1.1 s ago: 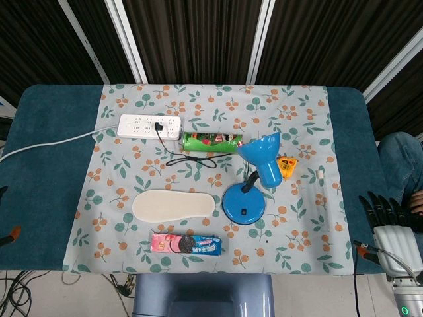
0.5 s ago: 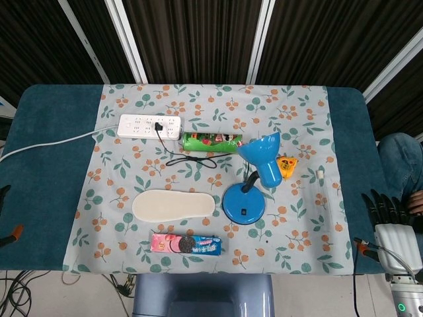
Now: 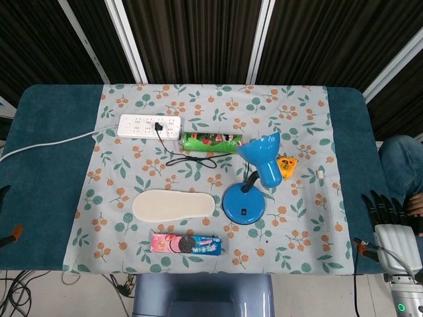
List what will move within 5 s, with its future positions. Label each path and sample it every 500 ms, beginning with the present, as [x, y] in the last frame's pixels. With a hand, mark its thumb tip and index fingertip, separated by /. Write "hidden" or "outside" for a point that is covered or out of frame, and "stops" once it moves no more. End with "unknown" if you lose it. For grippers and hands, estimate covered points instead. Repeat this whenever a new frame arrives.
right robot hand: [358, 244]/[363, 195] [337, 242]/[334, 196] [295, 235]/[286, 197] [262, 236]/[252, 206] [254, 239]/[243, 211] [254, 238]/[243, 211] [254, 238]/[243, 211] [254, 238]/[243, 211] [275, 233]/[266, 201] [323, 237]/[317, 194] [353, 247]/[351, 198]

